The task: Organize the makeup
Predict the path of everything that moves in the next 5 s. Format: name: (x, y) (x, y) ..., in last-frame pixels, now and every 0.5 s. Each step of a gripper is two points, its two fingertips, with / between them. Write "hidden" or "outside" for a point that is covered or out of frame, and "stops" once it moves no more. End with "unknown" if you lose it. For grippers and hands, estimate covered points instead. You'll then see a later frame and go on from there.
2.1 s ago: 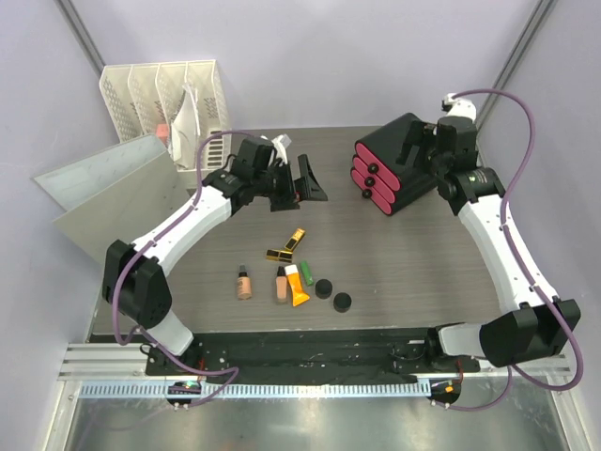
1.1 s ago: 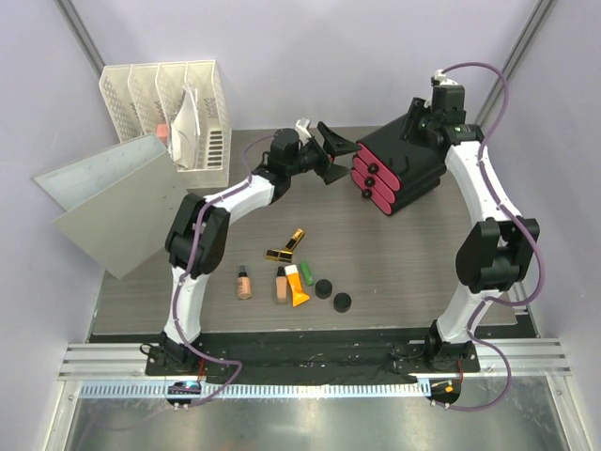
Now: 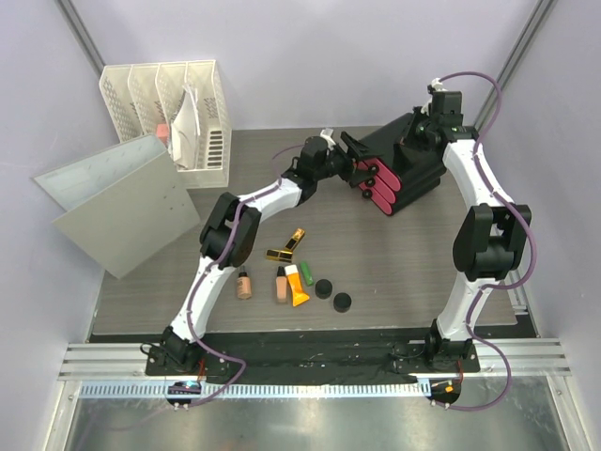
pink drawer with black knob: (377, 166) (377, 166) (377, 166) (376, 167) (371, 171) (366, 175) stops
left gripper: (373, 174)/(379, 155) (376, 174)/(380, 161) (375, 174)/(378, 166) (373, 174)/(376, 169) (364, 181)/(367, 176) (354, 189)/(357, 185) (337, 205)/(350, 191) (313, 207)/(335, 197) (264, 242)/(292, 238) (243, 263)/(272, 262) (237, 278)/(265, 276)

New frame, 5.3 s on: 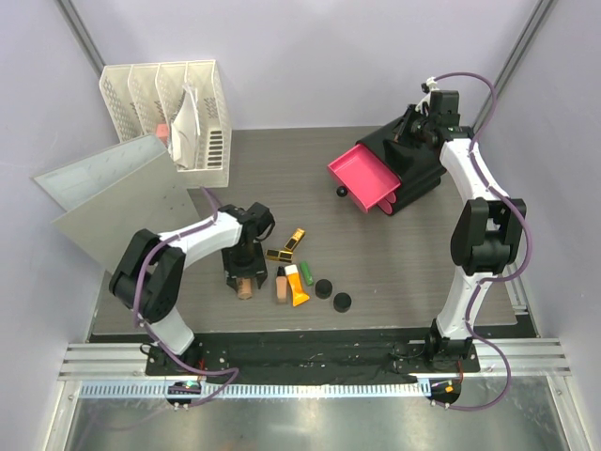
round foundation bottle: (244, 284) (253, 262) (288, 203) (344, 179) (367, 176) (376, 175) (353, 197) stops
left gripper: (233, 288)/(260, 287) (247, 267)/(262, 265) (283, 208)/(298, 206) (346, 183)/(357, 178) (368, 180)/(379, 174) (366, 176)/(384, 166) (372, 169)/(388, 158) (330, 169)/(350, 161) (263, 259)/(290, 254) (256, 287)/(282, 283) (264, 294)/(287, 291)

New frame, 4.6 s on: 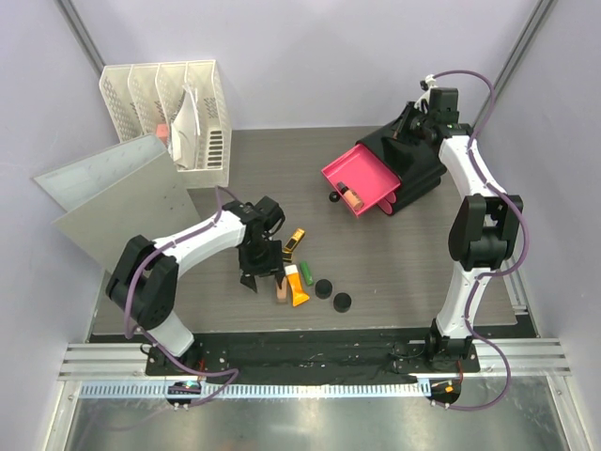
rectangular foundation bottle: (282, 285) (281, 286) (286, 276) (311, 242) (361, 199) (370, 176) (367, 177) (372, 176) (366, 179) (362, 183) (361, 185)
left gripper: (254, 291)/(281, 287) (266, 294)/(288, 291) (278, 282)/(294, 281) (305, 245)/(321, 243) (357, 201)/(373, 197) (368, 179)/(382, 173) (363, 180)/(378, 174) (363, 176)/(379, 168) (354, 170)/(370, 162) (326, 205)/(344, 199) (293, 255)/(313, 251)

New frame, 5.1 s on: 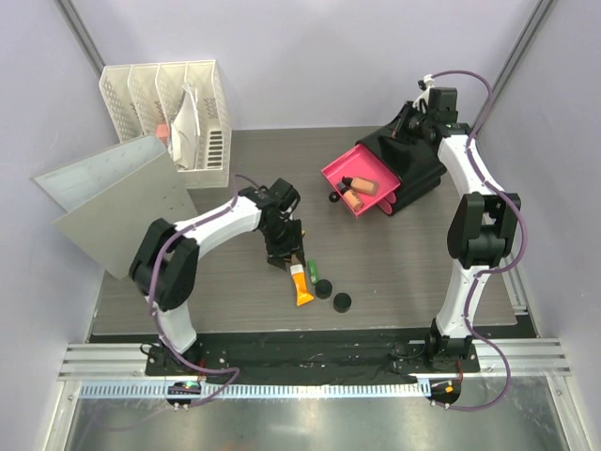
orange tube with white cap: (301, 286) (302, 284) (309, 265) (335, 201) (360, 155) (366, 163) (373, 170) (371, 171) (367, 172) stops
left gripper: (284, 269)/(304, 266) (296, 275)/(306, 274) (307, 257)/(312, 256) (331, 195)/(336, 191) (352, 153)/(357, 149) (359, 160)/(363, 157) (365, 167)/(369, 163) (361, 165)/(367, 158) (343, 169)/(351, 162) (317, 186)/(324, 183) (326, 200)/(331, 198)

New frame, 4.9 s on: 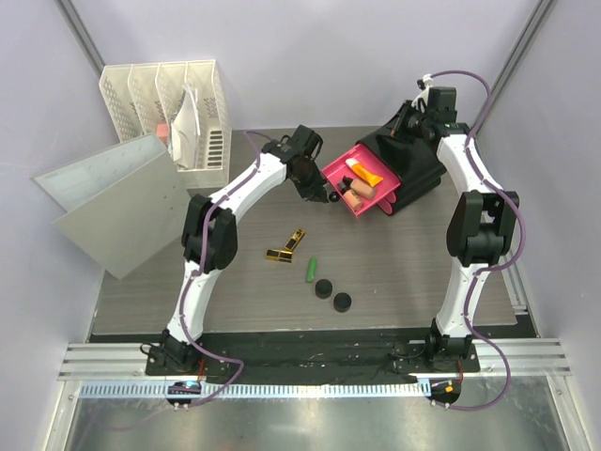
pink drawer with black knob: (361, 180) (362, 179) (375, 172) (377, 171) (377, 171) (377, 171) (379, 169) (386, 164) stops
round foundation bottle: (350, 196) (353, 195) (373, 183) (378, 180) (378, 180) (378, 180) (383, 176) hidden hidden hidden hidden
rectangular foundation bottle: (360, 187) (362, 186) (381, 174) (385, 172) (385, 172) (385, 172) (388, 169) hidden hidden hidden hidden
orange tube with white cap: (364, 173) (364, 173) (379, 162) (383, 161) (382, 161) (382, 161) (384, 160) hidden hidden hidden hidden
left gripper: (324, 202)/(329, 200) (333, 194)/(337, 191) (349, 173)/(353, 170) (356, 157)/(360, 154) (338, 156)/(341, 154) (335, 186)/(339, 184) (360, 186)/(363, 183) (377, 167)/(380, 164) (384, 166)/(387, 163) (368, 177)/(371, 174) (354, 192)/(357, 190)
right gripper: (390, 134)/(394, 136) (390, 134)/(394, 136) (390, 134)/(394, 136) (390, 134)/(394, 136) (390, 134)/(394, 136) (390, 134)/(394, 136) (390, 134)/(394, 136) (390, 134)/(394, 136) (390, 134)/(394, 136) (412, 128)/(416, 130) (438, 119)/(441, 123)

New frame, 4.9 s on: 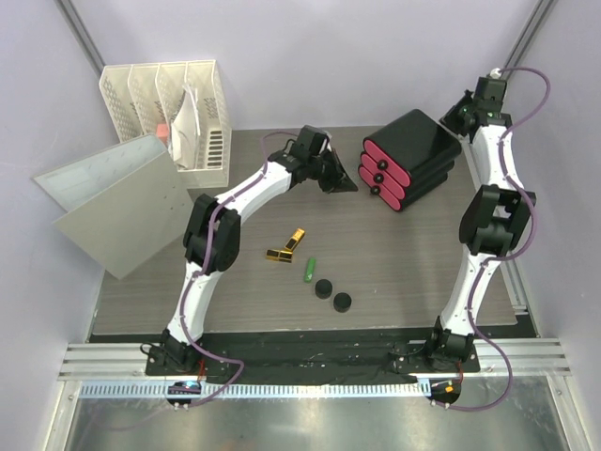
black drawer organizer: (408, 160) (407, 161) (397, 167) stops
pink drawer with black knob: (387, 163) (384, 165) (373, 172) stops
pink drawer with black knob: (382, 177) (381, 178) (370, 185) (363, 189) (363, 189) (363, 189) (365, 188) (366, 188) (363, 192) (358, 197) (356, 199)
left gripper: (355, 192)/(358, 189) (352, 195)/(355, 192) (346, 192)/(350, 189) (341, 191)/(345, 188) (341, 196)/(348, 191) (347, 202)/(354, 194) (355, 198)/(361, 185) (362, 195)/(365, 186) (356, 203)/(359, 197) (344, 213)/(350, 208) (334, 221)/(345, 214)
right gripper: (439, 119)/(442, 123) (432, 119)/(434, 123) (427, 130)/(430, 133) (432, 126)/(435, 129) (427, 111)/(430, 115) (411, 139)/(415, 143) (408, 146)/(411, 149) stops

